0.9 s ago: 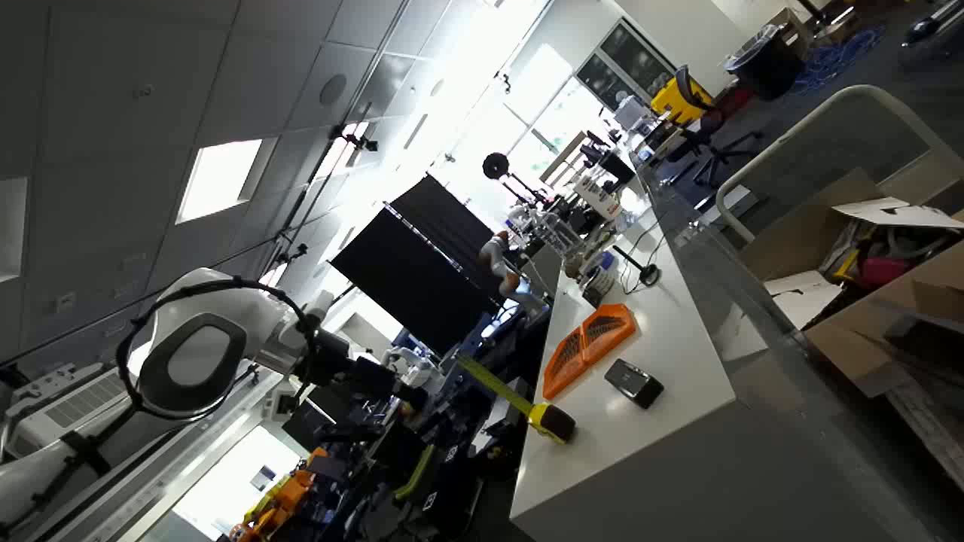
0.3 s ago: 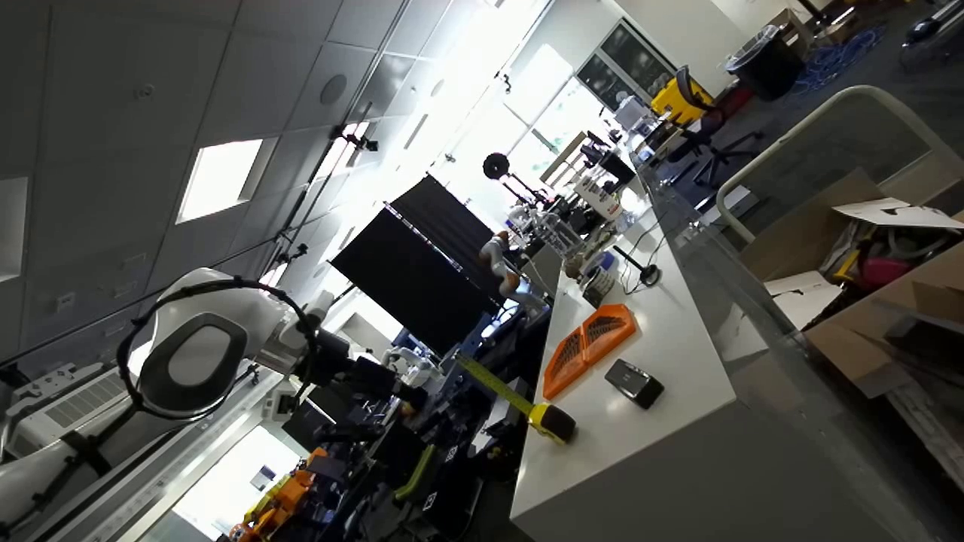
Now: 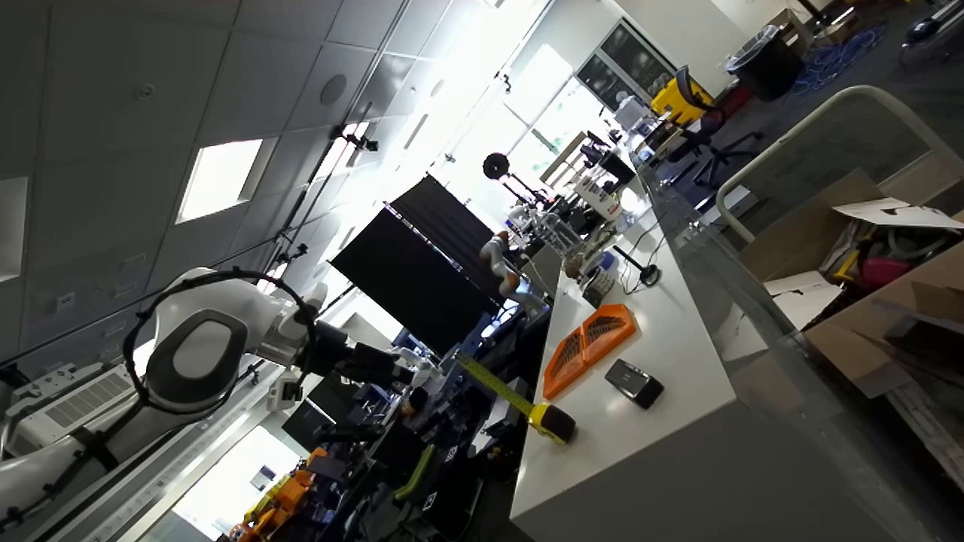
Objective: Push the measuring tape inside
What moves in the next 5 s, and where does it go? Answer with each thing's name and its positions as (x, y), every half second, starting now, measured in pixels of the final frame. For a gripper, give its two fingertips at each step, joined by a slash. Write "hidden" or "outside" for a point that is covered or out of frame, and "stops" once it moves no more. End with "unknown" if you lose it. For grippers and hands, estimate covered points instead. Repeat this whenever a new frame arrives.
gripper: (411, 377)/(391, 383) (420, 341)/(407, 352) (428, 331)/(419, 339) (428, 335)/(428, 336) (429, 335)/(429, 336) (437, 342)/(437, 342) (443, 347)/(443, 347) (448, 350)/(447, 350) (452, 353)/(452, 353) (456, 357)/(455, 357) (463, 366)/(462, 366)

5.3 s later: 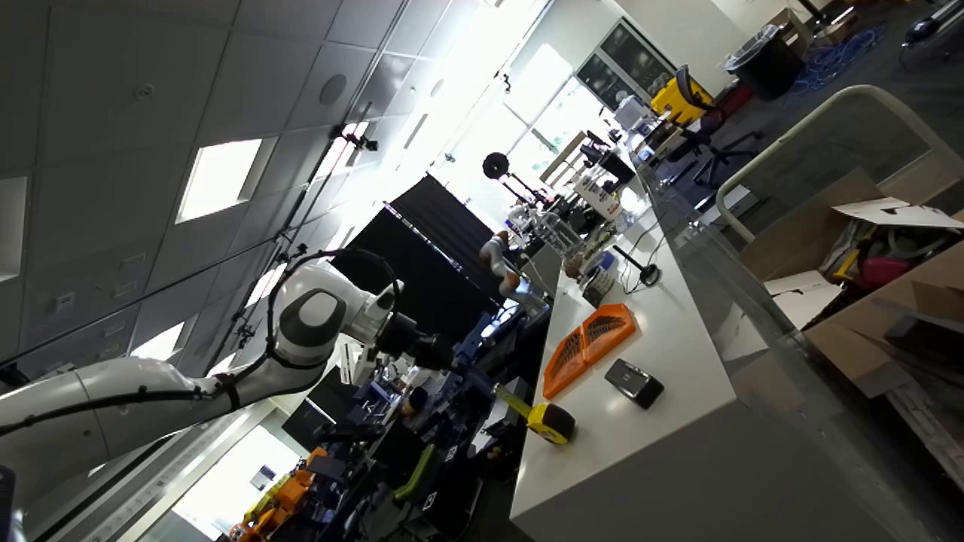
gripper: (466, 371)/(466, 371) (477, 379)/(477, 379) (489, 382)/(489, 382) (496, 389)/(495, 389) (500, 395)/(500, 395) (503, 398)/(503, 398) (511, 408)/(511, 408) (516, 410)/(516, 410) (524, 418)/(523, 418) (523, 417)/(523, 417) (488, 391)/(488, 391)

